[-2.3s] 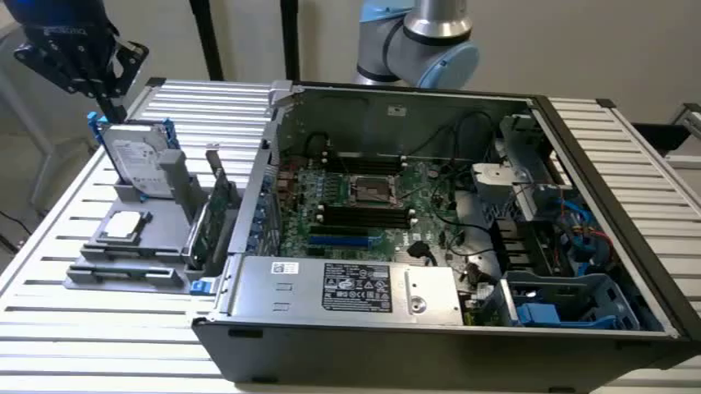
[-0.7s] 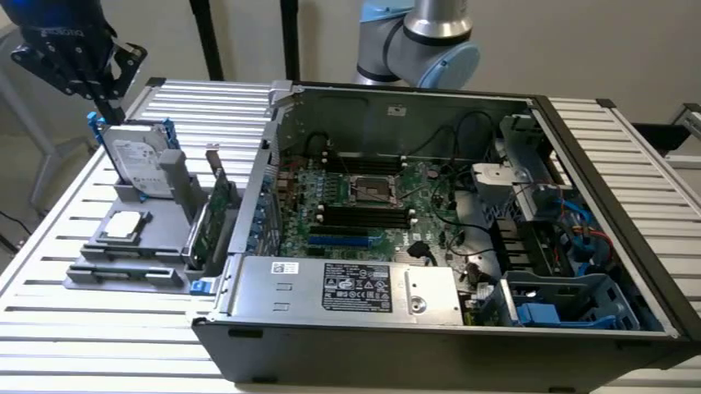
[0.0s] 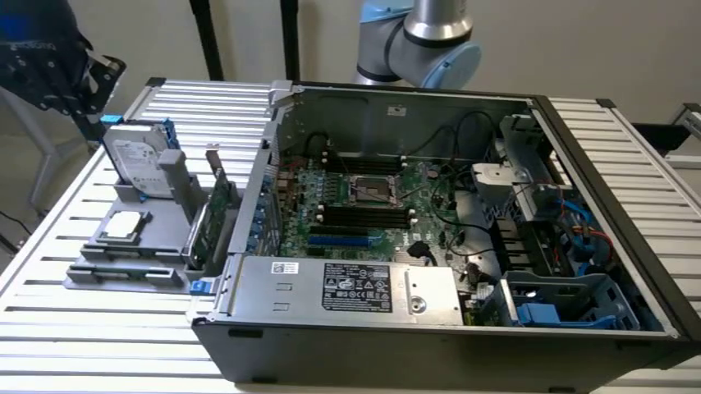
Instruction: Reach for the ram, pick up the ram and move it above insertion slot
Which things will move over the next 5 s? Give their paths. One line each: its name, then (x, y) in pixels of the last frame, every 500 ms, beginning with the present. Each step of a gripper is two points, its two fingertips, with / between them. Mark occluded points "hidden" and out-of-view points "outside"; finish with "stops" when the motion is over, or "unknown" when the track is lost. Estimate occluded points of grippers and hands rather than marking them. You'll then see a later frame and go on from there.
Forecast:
gripper: (102, 135)/(101, 135) (90, 147)/(89, 147) (79, 160)/(79, 160) (74, 166)/(74, 166) (75, 167)/(74, 167) (76, 170)/(75, 170) (77, 172)/(76, 172) (78, 175)/(77, 175) (79, 177)/(78, 177) (80, 180)/(79, 180) (81, 183)/(80, 183)

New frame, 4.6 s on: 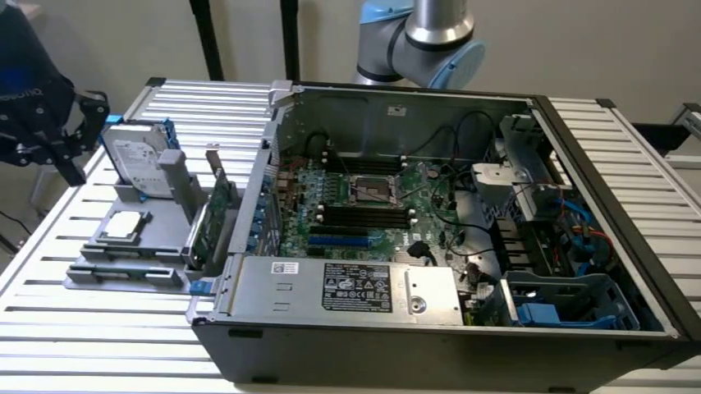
gripper: (80, 180)/(79, 181) (81, 183)/(80, 183) (82, 186)/(82, 187) (84, 190)/(83, 190) (85, 193)/(85, 193) (87, 196)/(86, 197) (88, 200)/(88, 200) (90, 203)/(89, 203) (91, 205)/(90, 206) stops

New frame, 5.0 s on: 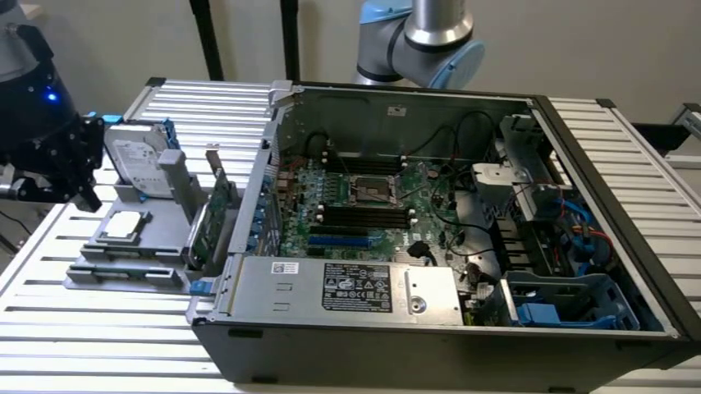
gripper: (92, 209)/(92, 209) (94, 211)/(93, 211) (98, 212)/(98, 212) (98, 211)/(97, 212) (103, 206)/(94, 219) (107, 209)/(95, 226) (110, 214)/(99, 231) (112, 219)/(102, 236) (115, 224)/(105, 241) (117, 229)/(107, 246) (119, 235)/(109, 252)

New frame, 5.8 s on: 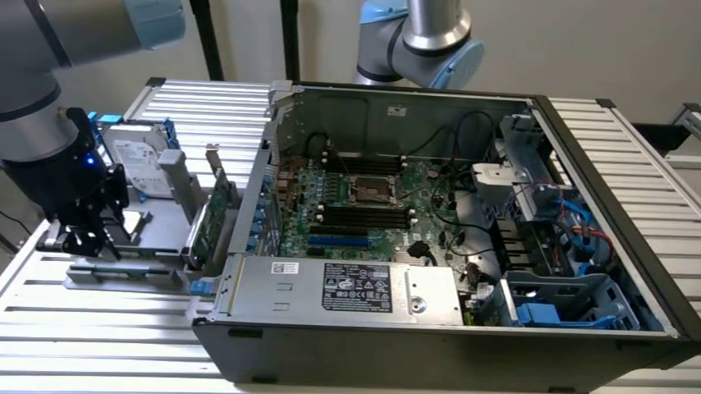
gripper: (123, 243)/(113, 260) (125, 247)/(116, 265) (127, 253)/(118, 270) (129, 257)/(120, 274) (131, 260)/(122, 277) (131, 262)/(122, 279) (132, 264)/(123, 282) (132, 266)/(124, 283) (132, 266)/(123, 283) (131, 267)/(123, 283) (129, 271)/(125, 278)

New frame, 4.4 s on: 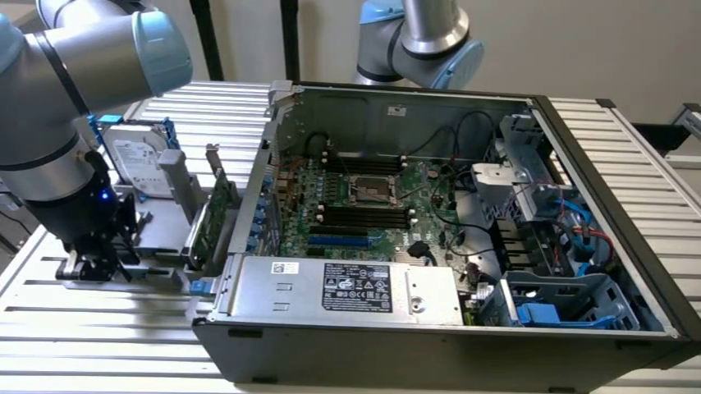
green RAM stick: (123, 273) (123, 273) (123, 273) (123, 273) (122, 272) (120, 269) (116, 264) (111, 254) (106, 244) (103, 235) (101, 224)
gripper: (131, 266)/(123, 283) (129, 271)/(125, 278) (128, 273)/(127, 276) (128, 274)/(127, 276) (128, 273)/(127, 276) (126, 271)/(125, 273) (123, 267)/(122, 269) (116, 258)/(115, 260) (109, 247)/(108, 250) (106, 237)/(104, 239) (108, 226)/(106, 229)

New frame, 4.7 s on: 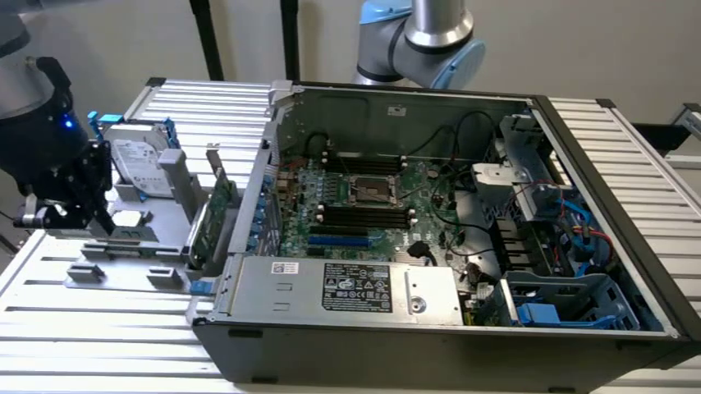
green RAM stick: (102, 231) (101, 220) (101, 209) (110, 194) (120, 179) (129, 164) (150, 157) (170, 151) (190, 144) (215, 142) (242, 142)
gripper: (106, 233)/(105, 235) (109, 222)/(107, 224) (112, 209)/(111, 212) (120, 196)/(119, 198) (132, 181)/(130, 183) (144, 165)/(143, 167) (158, 148)/(157, 151) (179, 140)/(178, 142) (204, 140)/(203, 142) (229, 141)/(228, 143) (254, 141)/(254, 144)

